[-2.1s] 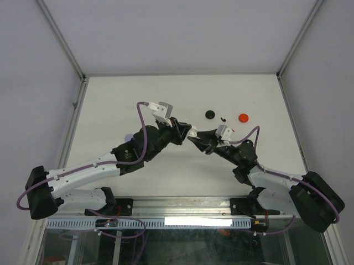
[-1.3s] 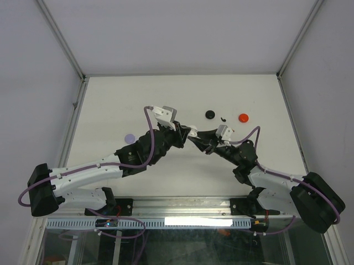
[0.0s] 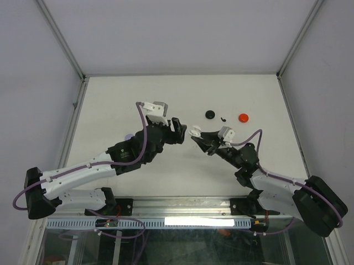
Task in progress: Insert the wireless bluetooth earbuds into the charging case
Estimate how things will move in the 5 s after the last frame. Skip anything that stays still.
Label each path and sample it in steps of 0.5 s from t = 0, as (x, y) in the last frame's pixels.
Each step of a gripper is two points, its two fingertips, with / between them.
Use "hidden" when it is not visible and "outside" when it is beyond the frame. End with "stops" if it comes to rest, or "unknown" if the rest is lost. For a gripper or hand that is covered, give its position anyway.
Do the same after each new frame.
white charging case: (195, 131) (197, 133) (198, 134) (198, 134) (199, 134) (200, 135) stops
white earbud: hidden hidden hidden hidden (153, 121) hidden hidden hidden (155, 135) stops
robot's left gripper: (170, 123)/(185, 125) (149, 118)/(164, 117) (148, 113)/(159, 112) (152, 113)/(158, 113) (153, 116)/(155, 116) (156, 138)/(158, 138) (155, 140)/(162, 141) (153, 130)/(159, 133) (155, 133)/(160, 135) (155, 134)/(159, 135) (156, 135)/(158, 136)
robot's right gripper: (192, 135)/(194, 132) (195, 137)/(197, 134) (196, 138)/(198, 135) (196, 137)/(198, 134) (196, 138)/(198, 135) (196, 139)/(199, 136) stops

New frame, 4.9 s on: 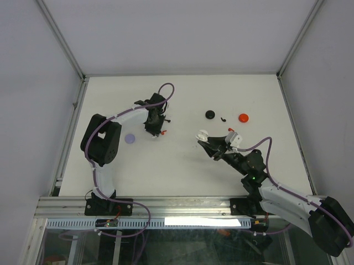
white charging case: (202, 135) (199, 137) (195, 136) (191, 133) stops
robot's left gripper: (156, 135)/(158, 136) (156, 138)/(158, 139) (162, 126)/(164, 126) (175, 127)/(176, 128) (188, 128)/(189, 129) (190, 130)/(191, 131) (189, 130)/(191, 130) (188, 131)/(189, 131) (186, 132)/(189, 132) (187, 132)/(191, 132) (189, 136)/(195, 137)
robot's right gripper: (199, 139)/(201, 136) (197, 142)/(199, 139) (192, 140)/(194, 137) (187, 135)/(189, 132) stops

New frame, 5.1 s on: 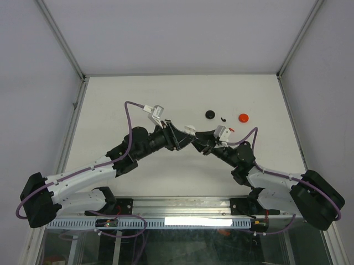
white charging case: (190, 131) (190, 132) (188, 138) hidden hidden (181, 164) (175, 165) stops
robot's left gripper: (190, 136)/(195, 137) (178, 129)/(189, 132) (183, 135)/(191, 139) (189, 136)/(192, 140) (164, 124)/(177, 126) (131, 114)/(151, 114) (118, 114)/(139, 113) (111, 114)/(132, 111) (110, 114)/(130, 110) (111, 114)/(131, 110) (113, 114)/(133, 111)
robot's right gripper: (186, 135)/(188, 132) (187, 136)/(189, 133) (182, 143)/(184, 139) (183, 144)/(184, 141) (184, 148)/(185, 145) (179, 168)/(181, 167) (172, 170)/(176, 168) (182, 159)/(192, 154) (216, 119)/(229, 120) (236, 111)/(250, 115) (238, 115)/(249, 119)

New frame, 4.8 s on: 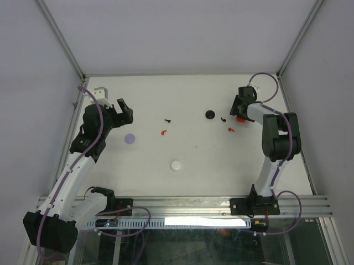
red charging case: (241, 118) (241, 120) (235, 119) hidden hidden hidden hidden hidden (170, 135) (170, 130) (172, 131)
robot's left gripper: (112, 114)/(131, 110) (114, 115)/(133, 111) (125, 116)/(142, 115) (143, 124)/(156, 124) (158, 136)/(168, 136) (169, 141)/(176, 141) (175, 145)/(177, 144) (173, 144)/(174, 145) (168, 135)/(169, 136) (168, 130)/(169, 132) (171, 131)/(172, 133)
robot's right gripper: (236, 114)/(249, 118) (238, 116)/(247, 118) (231, 117)/(240, 118) (202, 120)/(210, 116) (183, 137)/(186, 127) (175, 148)/(175, 137) (174, 150)/(173, 138) (176, 149)/(175, 133) (178, 140)/(182, 128) (175, 134)/(177, 127) (175, 129)/(175, 127)

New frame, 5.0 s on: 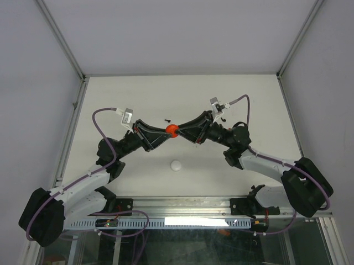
red charging case: (172, 131) (174, 133) (179, 139) (179, 144) (178, 145) (178, 145) (177, 145) (171, 147) (168, 145) stops
robot's left gripper: (171, 131)/(172, 133) (168, 135)/(170, 140) (172, 138)/(174, 147) (177, 141)/(178, 148) (179, 146)/(179, 147) (177, 147)/(178, 150) (177, 147)/(177, 151) (170, 151)/(172, 153) (167, 147)/(169, 149) stops
robot's right gripper: (175, 129)/(175, 127) (177, 130)/(177, 129) (182, 136)/(182, 135) (180, 143)/(180, 141) (179, 143)/(179, 141) (179, 144)/(180, 138) (181, 138)/(183, 131) (195, 121)/(203, 115) (219, 130)/(230, 129) (226, 128)/(236, 129) (223, 132)/(230, 133)

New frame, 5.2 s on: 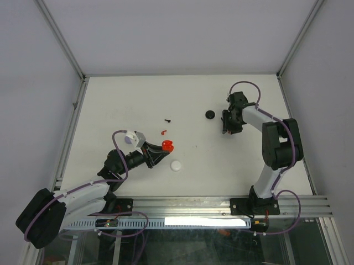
red charging case: (168, 146) (168, 146) (168, 147) (169, 147) (168, 145) (169, 142) (171, 139) (171, 137) stops
red earbud: (229, 131) (229, 131) (229, 131) (228, 132) hidden hidden hidden (174, 136) (172, 137) stops
robot's left gripper: (167, 149)/(169, 151) (167, 149)/(169, 151) (168, 150)/(169, 152) (168, 150)/(170, 152) (168, 148)/(169, 150) (168, 140)/(169, 142) (170, 139)/(171, 142) stops
robot's right gripper: (225, 132)/(231, 133) (228, 130)/(232, 130) (228, 129)/(232, 129) (228, 129)/(230, 129) (214, 120)/(216, 119) (196, 119)/(198, 118) (180, 131)/(181, 129) (172, 135)/(173, 132) (170, 137)/(171, 134) (170, 138)/(171, 135) (169, 143)/(171, 136)

